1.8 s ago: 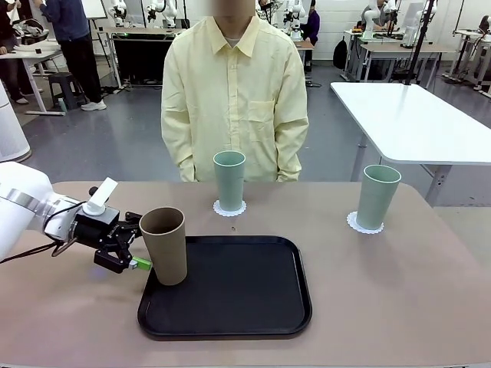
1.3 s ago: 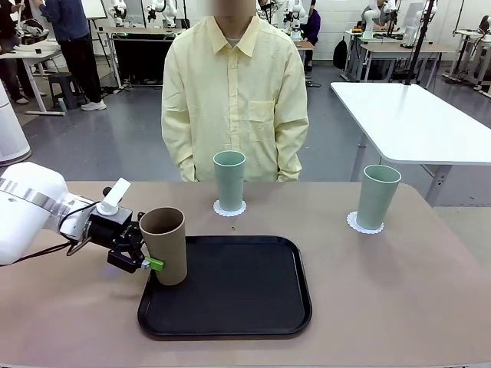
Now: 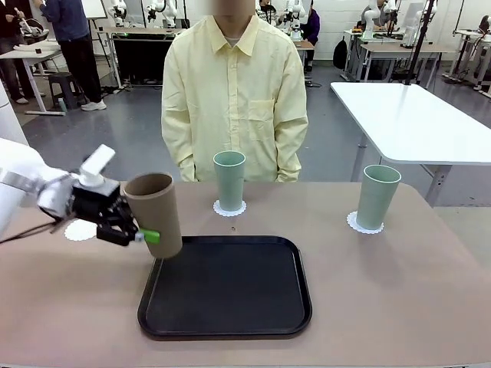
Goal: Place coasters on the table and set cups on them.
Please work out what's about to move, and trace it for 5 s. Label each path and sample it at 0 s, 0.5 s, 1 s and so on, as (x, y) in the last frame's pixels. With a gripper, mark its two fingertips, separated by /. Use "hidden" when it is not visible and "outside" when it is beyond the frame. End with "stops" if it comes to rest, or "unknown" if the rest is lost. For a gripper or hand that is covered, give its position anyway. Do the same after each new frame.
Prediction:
brown cup: (154, 215) (142, 187) (132, 183) (88, 163) (74, 163) (62, 164) (59, 165) (55, 166) (64, 174) (66, 183) (66, 193)
robot's left gripper: (160, 238)/(174, 213) (149, 213)/(163, 189) (143, 207)/(155, 185) (96, 179)/(104, 164) (82, 177)/(87, 163) (72, 180)/(75, 164) (65, 182)/(68, 167) (65, 182)/(68, 167) (75, 188)/(79, 174) (76, 199)/(82, 184) (74, 209)/(81, 193)

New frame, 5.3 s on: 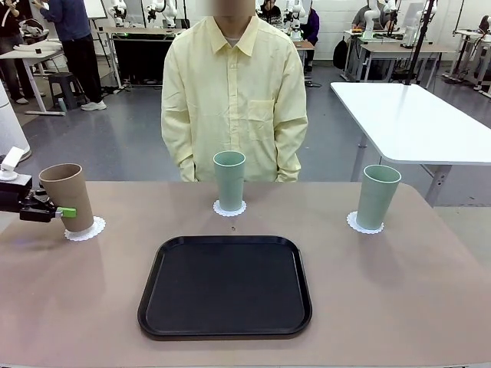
robot's left gripper: (76, 213)/(83, 196) (78, 217)/(85, 201) (79, 219)/(87, 202) (76, 222)/(86, 203) (71, 228)/(82, 208) (56, 230)/(68, 208) (21, 207)/(30, 183) outside outside stops

